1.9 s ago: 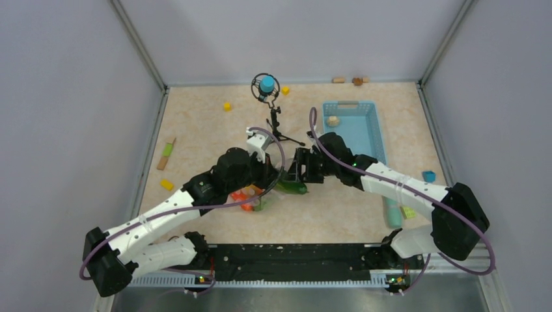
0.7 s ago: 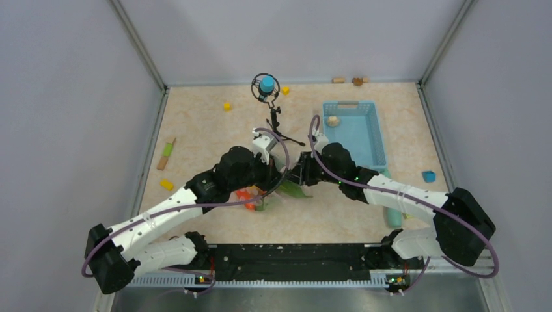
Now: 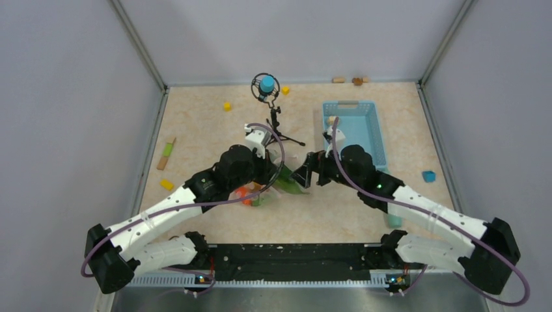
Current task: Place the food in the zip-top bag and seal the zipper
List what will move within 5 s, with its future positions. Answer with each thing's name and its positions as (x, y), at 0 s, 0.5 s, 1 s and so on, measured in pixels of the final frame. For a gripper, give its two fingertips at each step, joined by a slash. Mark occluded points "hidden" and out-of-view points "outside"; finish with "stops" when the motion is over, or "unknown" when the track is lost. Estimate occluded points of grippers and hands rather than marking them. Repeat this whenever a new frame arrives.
cream garlic bulb: (333, 122) (333, 122) (333, 122) (333, 122) (335, 124) hidden (309, 162) (293, 168) hidden (282, 185) (282, 186)
robot's right gripper: (291, 174)/(309, 167) (330, 138)/(354, 141) (340, 121)/(358, 129) (332, 120)/(345, 127) (333, 121)/(340, 125) (340, 123)/(348, 126) (313, 157)/(319, 152) (285, 174)/(290, 169) (271, 169)/(281, 164) (272, 167)/(288, 161) (279, 164)/(297, 154)

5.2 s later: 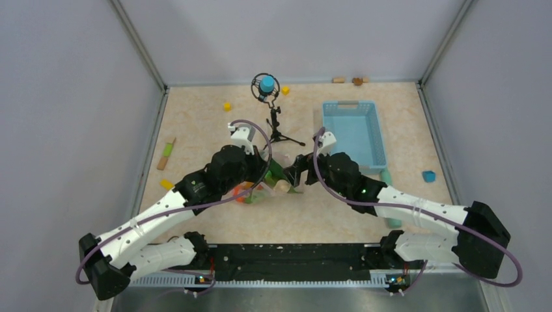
clear zip-top bag with vegetables: (268, 179) (268, 179) (273, 178) (281, 177) (300, 175) (307, 175) (305, 177) (305, 184) (304, 189) (303, 192) (300, 194)
cream garlic bulb: (282, 186) (282, 186) (280, 187) (281, 188) (294, 195) (306, 196) (311, 196) (316, 203) (315, 209) stops
dark green cucumber: (277, 171) (278, 171) (275, 169) (277, 167) (292, 166) (295, 169) (293, 176) (289, 184) (285, 189) (284, 193) (282, 193)
robot's left gripper: (269, 165)/(269, 165) (268, 165)/(269, 165) (273, 170)/(274, 170) (256, 154)/(272, 169) (233, 141)/(256, 144) (270, 148)/(290, 165) (278, 141)/(296, 161) (265, 153)/(281, 179) (268, 150)/(280, 177) (281, 162)/(283, 186) (281, 175)/(281, 175)
robot's right gripper: (283, 169)/(302, 161) (291, 168)/(295, 167) (284, 158)/(284, 158) (283, 149)/(283, 149) (302, 148)/(302, 148) (296, 150)/(296, 150) (290, 156)/(290, 156) (292, 164)/(292, 164) (289, 172)/(289, 172) (286, 174)/(286, 174) (288, 170)/(288, 165)

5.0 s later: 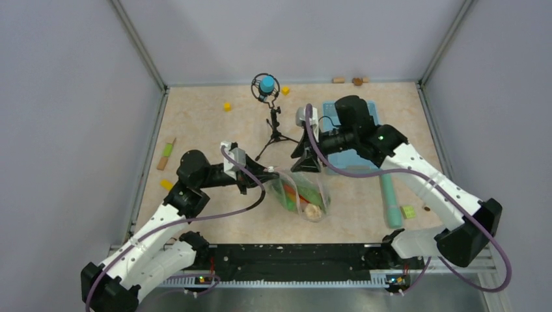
clear zip-top bag with vegetables: (300, 194) (293, 185) (279, 172) (285, 180) (285, 181) (285, 181) (285, 181) (282, 180) (277, 178) (272, 172) (273, 169)
cream garlic bulb: (313, 212) (312, 196) (311, 173) (309, 191) (314, 188) (314, 189) (314, 188) (312, 185) (310, 176) (305, 157) (302, 152)
dark green cucumber: (282, 193) (273, 183) (259, 176) (265, 180) (264, 181) (264, 181) (263, 181) (262, 179) (259, 176) (255, 173) (253, 172)
robot's left gripper: (279, 174)/(279, 174) (277, 157)/(277, 157) (273, 150)/(273, 150) (272, 156)/(272, 156) (275, 157)/(275, 157) (276, 157)/(276, 157) (277, 157)/(277, 157) (273, 155)/(273, 155) (267, 149)/(267, 149) (257, 140)/(257, 140) (252, 140)/(252, 140)
robot's right gripper: (291, 169)/(291, 158) (289, 161)/(291, 142) (285, 146)/(291, 129) (284, 151)/(287, 136) (275, 152)/(275, 138) (268, 152)/(268, 144) (267, 151)/(267, 149) (271, 151)/(271, 151) (287, 147)/(287, 146) (315, 138)/(316, 138) (324, 137)/(325, 136)

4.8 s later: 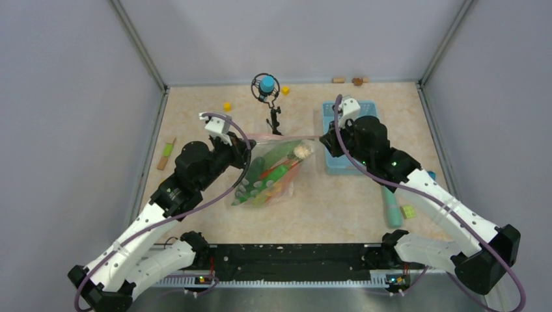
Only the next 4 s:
clear zip-top bag with vegetables: (273, 169) (273, 170) (275, 172) (273, 188) (273, 200) (280, 198) stops
cream garlic bulb: (302, 151) (304, 153) (304, 159) (301, 176) (301, 184) (312, 185) (317, 191) stops
dark green cucumber: (254, 172) (253, 172) (253, 176) (249, 191) (250, 190) (260, 186) (265, 186) stops
robot's left gripper: (252, 140)/(252, 140) (252, 141)/(252, 141) (249, 147)/(249, 147) (243, 165)/(243, 165) (244, 164)/(253, 162) (232, 160)/(257, 156) (230, 163)/(254, 158) stops
robot's right gripper: (324, 137)/(325, 136) (325, 140)/(325, 140) (327, 145)/(327, 145) (323, 166)/(323, 166) (321, 169)/(321, 169) (332, 173)/(333, 173) (334, 182)/(344, 182) (342, 174)/(366, 177) (355, 169)/(379, 175)

